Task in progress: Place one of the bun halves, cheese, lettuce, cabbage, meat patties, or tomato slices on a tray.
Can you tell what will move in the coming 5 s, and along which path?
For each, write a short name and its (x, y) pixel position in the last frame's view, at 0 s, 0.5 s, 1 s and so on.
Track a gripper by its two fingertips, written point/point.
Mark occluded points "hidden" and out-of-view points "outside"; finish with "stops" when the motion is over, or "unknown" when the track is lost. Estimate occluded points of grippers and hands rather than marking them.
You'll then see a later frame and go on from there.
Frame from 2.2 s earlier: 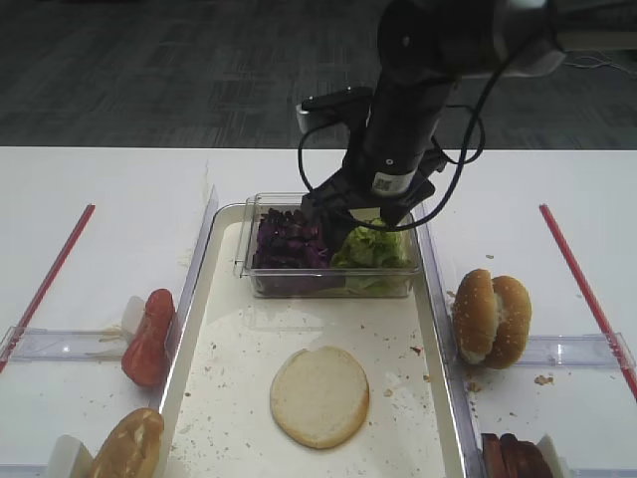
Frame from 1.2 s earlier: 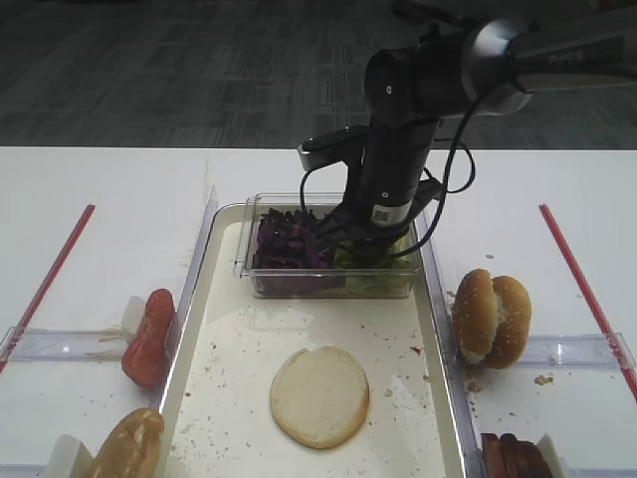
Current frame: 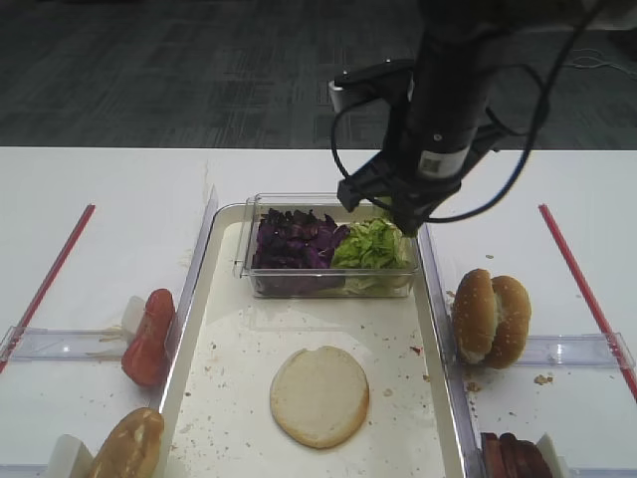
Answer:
green lettuce piece: (397, 214) hidden hidden (305, 367) (311, 382) (308, 374) (311, 386) (313, 391) (314, 392) (316, 393) hidden
black robot gripper: (405, 232)/(414, 226) (405, 308)/(415, 300) (348, 351)/(359, 343) (317, 391)/(328, 381) (324, 405)/(334, 395) (322, 397)/(333, 388) (321, 409)/(333, 399) (322, 412)/(334, 400) (324, 411)/(337, 398) (326, 410)/(340, 395) (323, 415)/(349, 383)

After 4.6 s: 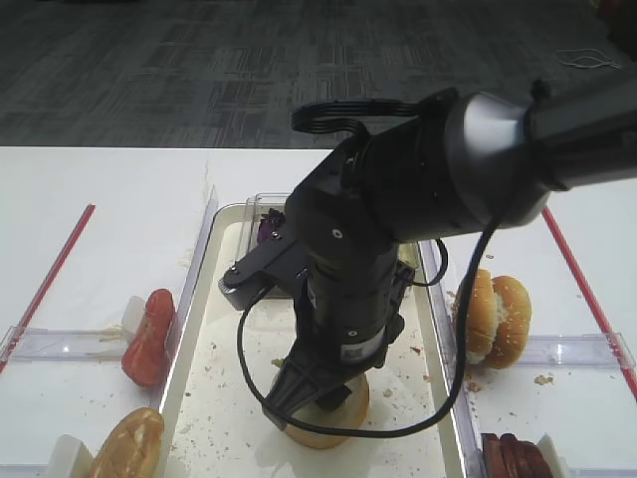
black robot gripper: (326, 409)/(340, 394) (321, 417)/(353, 378) (323, 413)/(360, 366) (324, 395)/(364, 346) (327, 370)/(370, 319) (331, 344)/(377, 292) (371, 295)/(422, 250) (512, 232)/(587, 213) (577, 221)/(635, 207) outside outside

